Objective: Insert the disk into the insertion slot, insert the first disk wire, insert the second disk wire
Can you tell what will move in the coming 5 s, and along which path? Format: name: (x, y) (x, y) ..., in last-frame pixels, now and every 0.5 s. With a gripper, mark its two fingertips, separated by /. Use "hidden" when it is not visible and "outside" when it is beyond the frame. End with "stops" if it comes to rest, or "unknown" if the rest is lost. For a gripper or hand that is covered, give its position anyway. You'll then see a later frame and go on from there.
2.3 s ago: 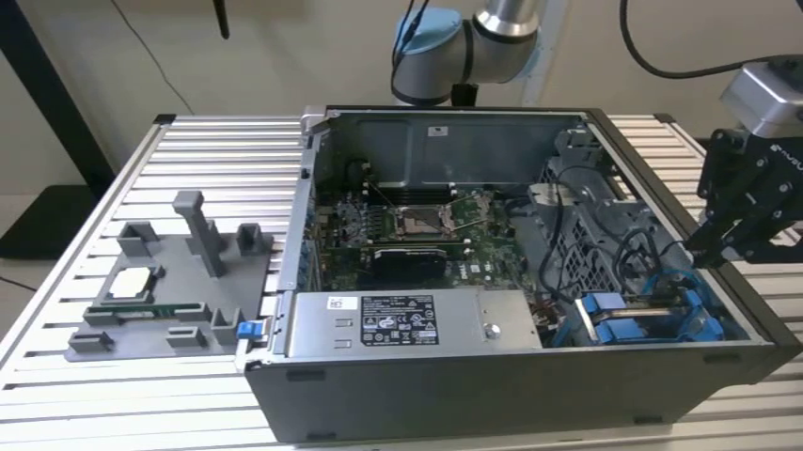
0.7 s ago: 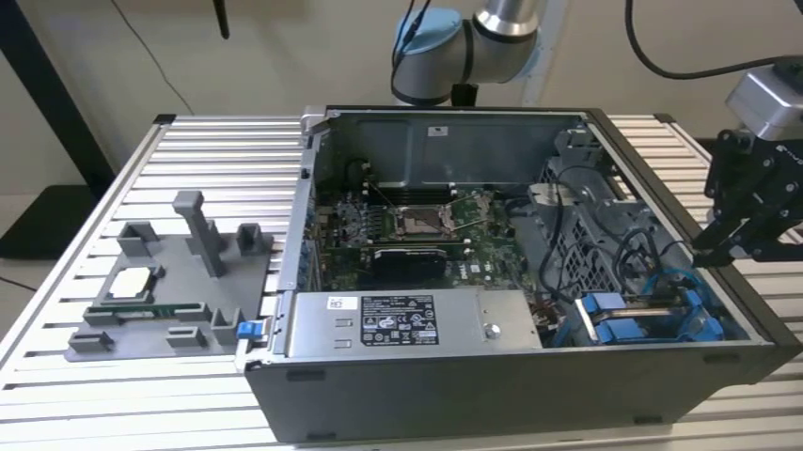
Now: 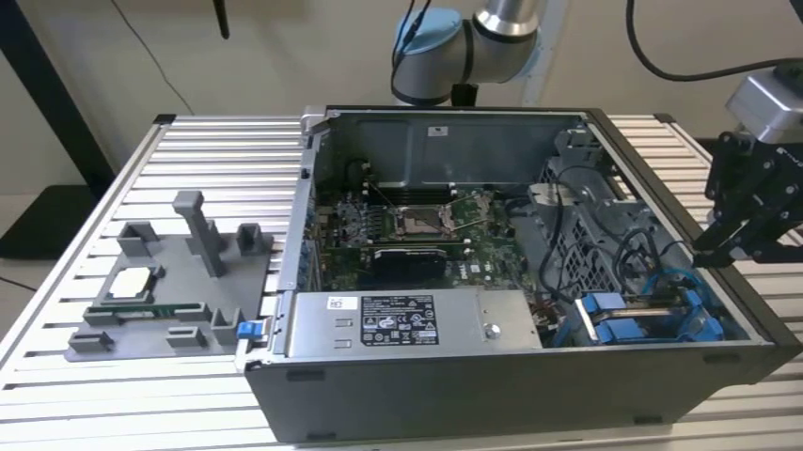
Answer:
gripper: (693, 210)/(747, 287) (692, 211)/(746, 288) (691, 213)/(745, 289) (690, 214)/(743, 290) (689, 215)/(742, 291) (689, 216)/(741, 292) (704, 259)/(704, 259) (704, 259)/(704, 259) (704, 259)/(704, 259) (703, 255)/(703, 255) (697, 251)/(697, 251)

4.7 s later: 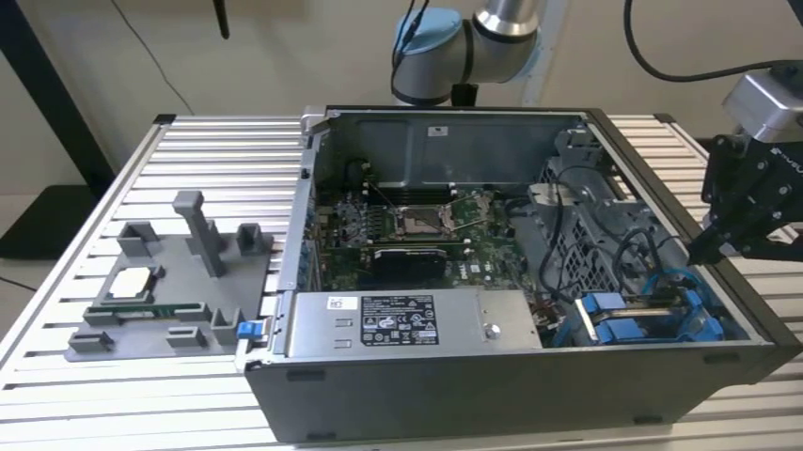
black disk cable: (657, 251) (653, 246) (649, 243) (645, 242) (638, 242) (635, 243) (633, 245) stops
gripper: (700, 254)/(700, 254) (694, 249)/(694, 249) (687, 245)/(687, 245) (678, 244)/(678, 244) (665, 245)/(665, 245) (652, 246)/(652, 246) (646, 250)/(646, 250) (649, 256)/(649, 256) (649, 264)/(649, 264) (648, 270)/(648, 270) (646, 274)/(646, 274)

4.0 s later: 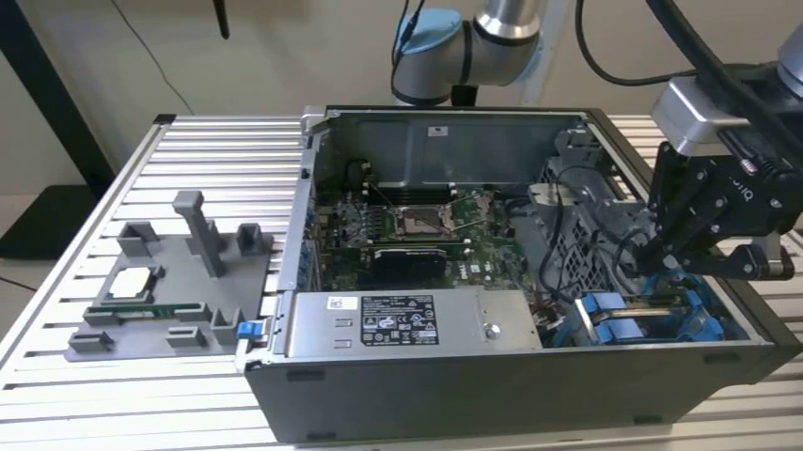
gripper: (649, 264)/(649, 264) (648, 270)/(648, 270) (646, 274)/(646, 274) (646, 276)/(646, 276) (646, 276)/(646, 276) (646, 277)/(646, 277) (645, 280)/(645, 280) (646, 283)/(646, 283) (649, 284)/(649, 284) stops

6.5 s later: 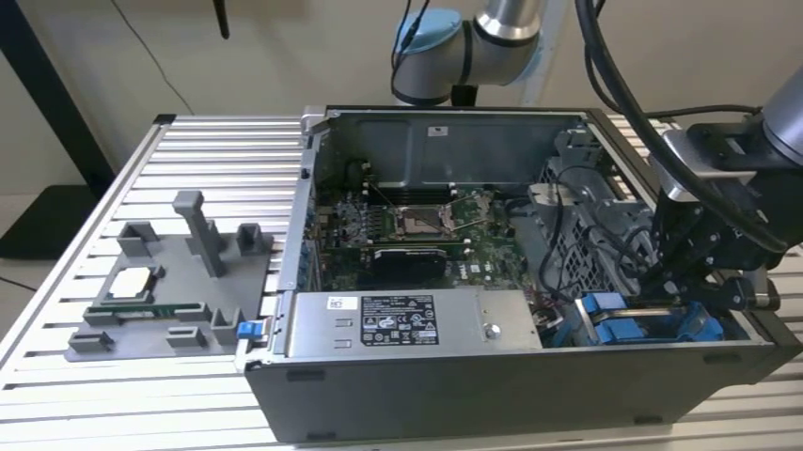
gripper: (652, 288)/(652, 288) (652, 289)/(652, 289) (652, 289)/(652, 289) (650, 292)/(650, 292) (641, 245)/(680, 326) (650, 233)/(691, 314) (657, 222)/(701, 304) (663, 213)/(709, 296) (669, 205)/(717, 288) stops

